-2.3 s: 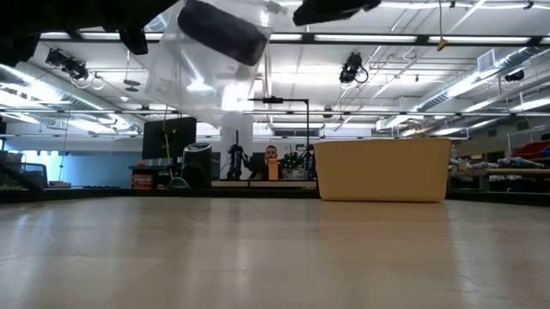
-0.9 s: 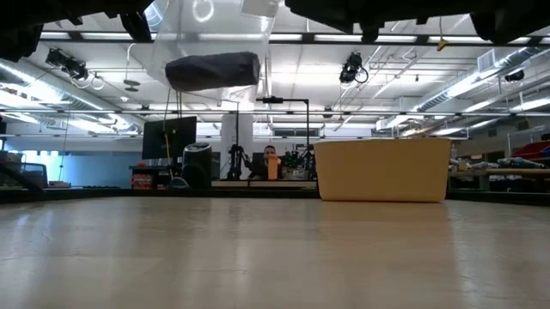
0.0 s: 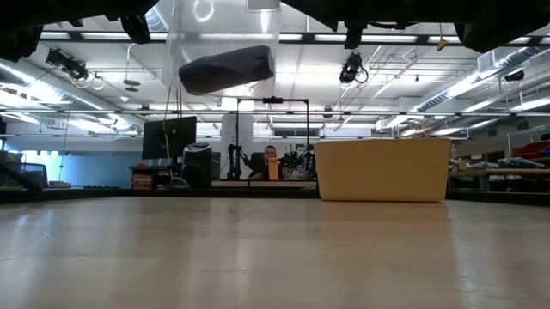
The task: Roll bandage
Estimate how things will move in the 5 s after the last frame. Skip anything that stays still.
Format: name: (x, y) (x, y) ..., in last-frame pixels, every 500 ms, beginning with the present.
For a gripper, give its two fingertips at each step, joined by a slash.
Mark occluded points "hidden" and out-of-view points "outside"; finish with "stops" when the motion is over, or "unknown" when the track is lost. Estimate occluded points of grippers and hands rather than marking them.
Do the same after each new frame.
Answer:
clear zip bag: (222, 34) (217, 36) (217, 33) (219, 30) (217, 30) (213, 29) (209, 27) (223, 36) (252, 56) (253, 73) (234, 85)
dark rolled bandage: (227, 70) (219, 70) (219, 67) (222, 64) (219, 64) (214, 62) (210, 61) (227, 71) (266, 93) (274, 110) (260, 123)
robot's left gripper: outside outside outside outside outside outside outside outside (191, 30)/(192, 27) outside outside
robot's right gripper: outside outside/(291, 1) outside/(278, 2) outside outside outside outside outside (289, 16)/(289, 16) (296, 28)/(296, 28) (262, 21)/(262, 21)

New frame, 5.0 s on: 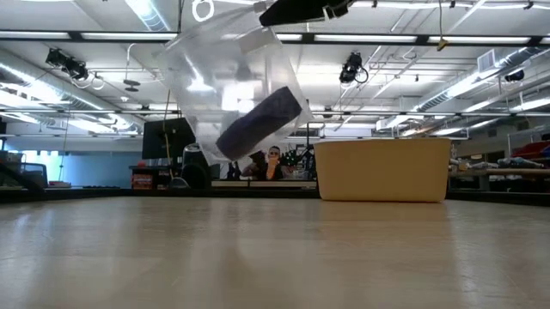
clear zip bag: (234, 85) (232, 82) (234, 80) (251, 85) (264, 89) (267, 88) (267, 86) (266, 84) (266, 83) (269, 84) (270, 85)
dark rolled bandage: (260, 123) (259, 120) (261, 118) (275, 116) (287, 115) (290, 114) (290, 114) (289, 114) (287, 113) (292, 114) (294, 114)
robot's left gripper: outside outside (266, 0)/(266, 0) (256, 18)/(256, 18) (248, 31)/(248, 32) (238, 45)/(238, 46) (230, 52)/(230, 53) (210, 70)/(209, 71) (202, 76)/(201, 78) (203, 75)/(201, 79) (221, 55)/(218, 59)
robot's right gripper: (262, 21)/(262, 21) (261, 9)/(261, 9) (263, 10)/(263, 10) (265, 10)/(265, 10) (266, 2)/(266, 2) outside outside outside stops

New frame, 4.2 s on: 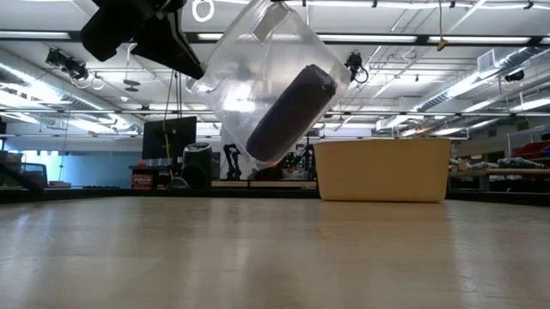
clear zip bag: (268, 83) (270, 84) (271, 85) (270, 80) (268, 69) (264, 51) (261, 32) (263, 20) (272, 16) (282, 13) (299, 38)
dark rolled bandage: (291, 113) (293, 114) (295, 114) (290, 113) (281, 107) (275, 81) (270, 56) (269, 41) (276, 40) (284, 40) (301, 67)
yellow plastic bin: (382, 170) (382, 170) (382, 170) (382, 170) (382, 170) (379, 168) (376, 167) (373, 165) (367, 165) (362, 164) (359, 164)
robot's left gripper: (201, 77)/(200, 79) (206, 72)/(204, 77) (225, 51)/(222, 53) (238, 69)/(237, 69) (248, 26)/(248, 26) outside outside outside (274, 13)/(274, 13) (281, 16)/(281, 16) (285, 17)/(286, 17)
robot's right gripper: outside outside outside (273, 8)/(274, 8) (342, 73)/(343, 73) (351, 131)/(351, 131) (343, 157)/(343, 157) (309, 121)/(309, 121) (348, 31)/(349, 31) (330, 5)/(334, 11) (361, 56)/(366, 52)

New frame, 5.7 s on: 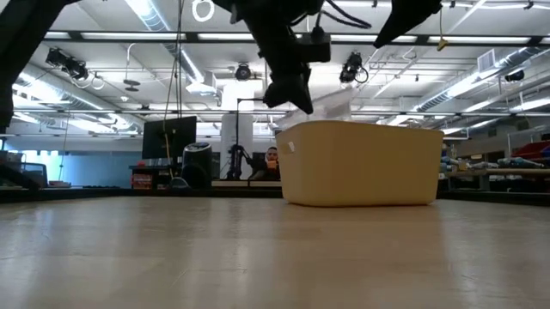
clear zip bag: (325, 136) (331, 127) (347, 148) (362, 150) (365, 150) (365, 150) hidden hidden hidden hidden hidden
yellow plastic bin: (359, 164) (359, 164) (364, 164) (375, 164) (377, 164) (377, 164) (377, 164) (377, 164) (372, 162) (358, 155) (355, 166)
robot's left gripper: (311, 110)/(311, 110) (323, 95)/(323, 95) (352, 123)/(352, 125) (363, 113)/(361, 124) (342, 56)/(346, 58) (329, 34)/(332, 29) (295, 35)/(298, 29) (261, 78)/(263, 72) (286, 139)/(290, 139) (284, 132)/(287, 132) (256, 83)/(257, 82)
robot's right gripper: (376, 47)/(379, 44) (384, 34)/(387, 33) (386, 36)/(389, 34) (386, 38)/(390, 36) (384, 57)/(384, 57) (352, 112)/(352, 112) (380, 150)/(381, 150) (414, 121)/(414, 121) (456, 144)/(456, 144) (439, 147)/(439, 147) (425, 121)/(426, 121)

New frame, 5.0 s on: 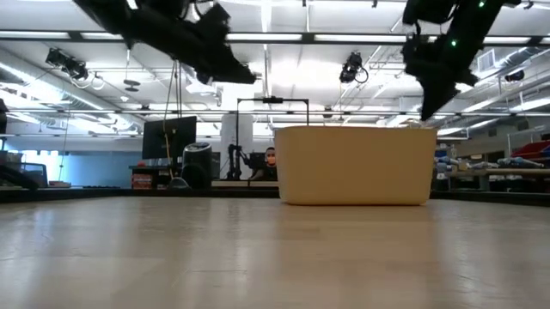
robot's left gripper: (256, 83)/(257, 82) (205, 45)/(204, 43) (163, 50)/(161, 49) (141, 55)/(138, 54) (144, 81)/(141, 79) (145, 83)/(143, 82) (146, 71)/(144, 69) (146, 65)/(144, 63) stops
robot's right gripper: (425, 121)/(426, 121) (371, 74)/(371, 74) (400, 76)/(400, 76) (424, 76)/(424, 76) (430, 86)/(430, 86) (420, 100)/(420, 100) stops

